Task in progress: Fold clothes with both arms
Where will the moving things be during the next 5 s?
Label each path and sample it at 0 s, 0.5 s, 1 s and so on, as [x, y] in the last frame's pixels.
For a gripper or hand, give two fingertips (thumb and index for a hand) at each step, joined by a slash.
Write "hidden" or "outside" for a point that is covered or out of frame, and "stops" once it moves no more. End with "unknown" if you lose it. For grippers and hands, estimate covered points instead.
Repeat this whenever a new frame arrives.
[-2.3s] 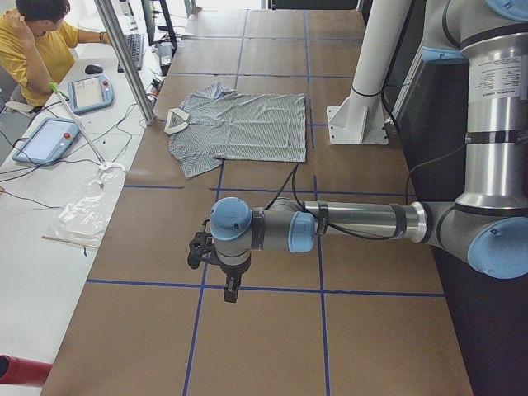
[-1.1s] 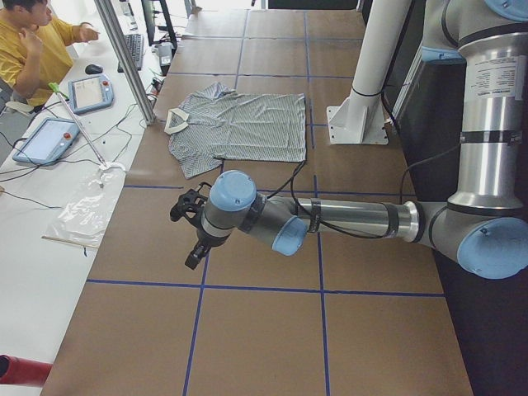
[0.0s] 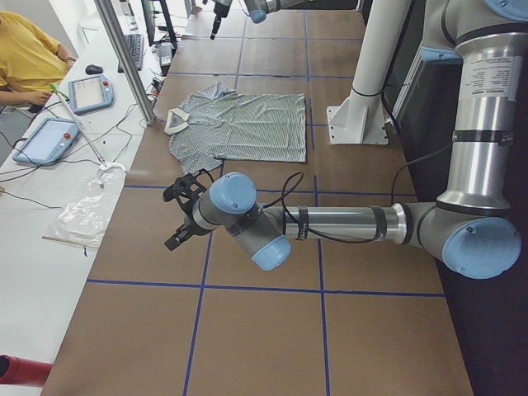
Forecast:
hand on the left: [48, 94]/[51, 97] [44, 100]/[47, 104] [42, 103]/[45, 107] stops
robot's right gripper: [213, 37]/[214, 31] [212, 73]/[215, 67] [213, 82]/[215, 76] [213, 84]/[215, 78] [214, 85]/[216, 79] [215, 87]/[217, 81] [215, 85]/[215, 82] [215, 81]/[215, 81] [213, 78]/[214, 76] [215, 81]/[216, 77] [217, 84]/[218, 80]

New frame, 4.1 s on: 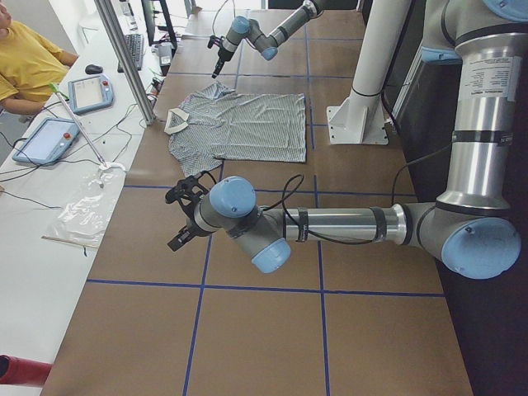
robot's right gripper: [213, 79]/[214, 75] [215, 82]/[217, 78] [217, 84]/[218, 80] [218, 85]/[219, 81] [218, 85]/[219, 82] [217, 83]/[217, 82] [213, 81]/[213, 81] [211, 85]/[211, 85] [209, 95]/[209, 95] [203, 99]/[205, 96] [197, 90]/[203, 78]

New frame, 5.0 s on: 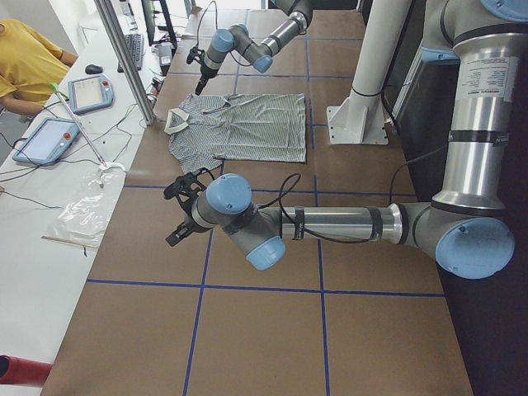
hand on the right: [73, 59]/[75, 64] [73, 59]/[75, 64] [73, 59]/[75, 64] [73, 59]/[75, 64] [73, 59]/[75, 64] [73, 59]/[75, 64] [73, 59]/[75, 64] [73, 59]/[75, 64] [73, 59]/[75, 64] [86, 43]/[91, 48] [91, 37]/[98, 39]
robot's left gripper: [173, 235]/[197, 216] [180, 201]/[198, 181] [187, 176]/[192, 157] [179, 175]/[181, 163] [177, 176]/[180, 166] [179, 174]/[183, 165] [182, 175]/[186, 166] [184, 177]/[187, 168] [185, 178]/[189, 170] [187, 179]/[190, 172] [188, 172]/[189, 172]
robot's right gripper: [197, 91]/[203, 79] [206, 53]/[207, 43] [219, 40]/[219, 33] stops

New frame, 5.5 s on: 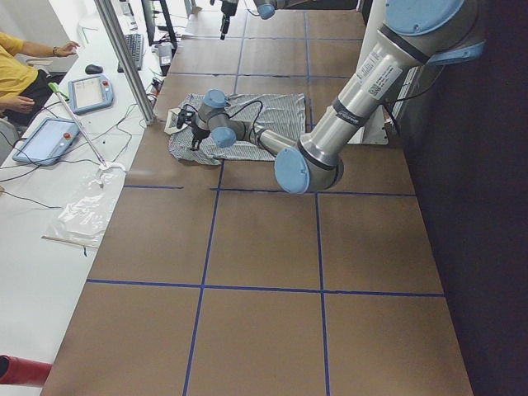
hand on the left: [25, 97]/[34, 101] [16, 101]/[23, 106] [9, 104]/[16, 109] [9, 103]/[17, 110] [8, 103]/[17, 111] [8, 102]/[18, 111] outside outside outside outside outside
hand on the right: [75, 53]/[80, 45] [41, 32]/[41, 26] [16, 18]/[14, 12] outside outside outside outside outside outside outside outside
robot's left gripper: [191, 153]/[192, 152] [202, 135]/[202, 135] [202, 133]/[205, 126] [216, 130]/[222, 115] [252, 131]/[257, 115] [282, 149]/[283, 134] [297, 157]/[296, 147] [303, 160]/[302, 150] [303, 161]/[303, 152] stops
robot's right gripper: [222, 41]/[222, 33] [222, 41]/[222, 34] [222, 44]/[222, 37] [234, 54]/[236, 49] [269, 72]/[273, 66] [287, 80]/[290, 74] stops

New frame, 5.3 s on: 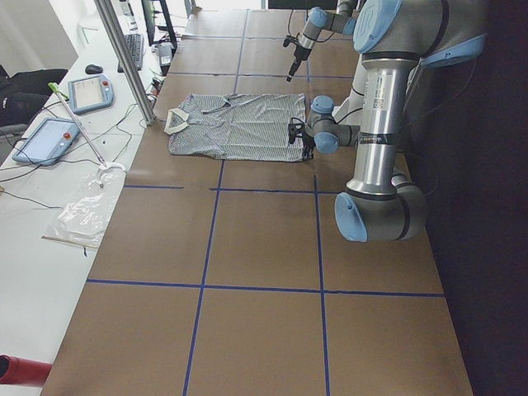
robot's left gripper: [304, 160]/[303, 155] [304, 160]/[304, 158] [303, 160]/[303, 159] [303, 159]/[303, 159] [302, 158]/[302, 157] [303, 153]/[303, 153] [303, 153]/[303, 153] [302, 154]/[302, 153] [302, 154]/[302, 153] [302, 153]/[302, 153] [303, 149]/[303, 148]
robot's right gripper: [288, 81]/[291, 75] [288, 82]/[292, 75] [290, 84]/[293, 78] [294, 89]/[297, 83] [297, 91]/[300, 85] [299, 96]/[302, 90] [300, 97]/[303, 93] [302, 98]/[304, 94] [302, 99]/[304, 94] [299, 96]/[299, 95] [297, 88]/[297, 87]

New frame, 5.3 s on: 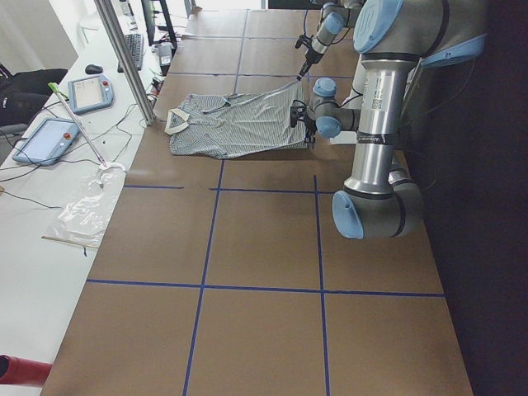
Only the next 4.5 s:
striped polo shirt: [239, 123] [252, 119] [245, 122] [236, 125] [233, 125] stops
robot's left gripper: [309, 136]/[309, 136] [318, 101]/[318, 101] [290, 101]/[290, 101] [247, 110]/[247, 109] [212, 129]/[212, 128] [200, 146]/[200, 146] [201, 153]/[201, 153] [209, 154]/[213, 144] [241, 157]/[245, 141] [253, 158]/[254, 148]
robot's right gripper: [299, 76]/[299, 76] [307, 52]/[307, 52] [294, 43]/[294, 43] [263, 53]/[263, 53] [234, 73]/[234, 73] [217, 87]/[217, 87] [216, 90]/[216, 90] [213, 87]/[217, 83] [213, 83]/[218, 74] [213, 82]/[218, 73]

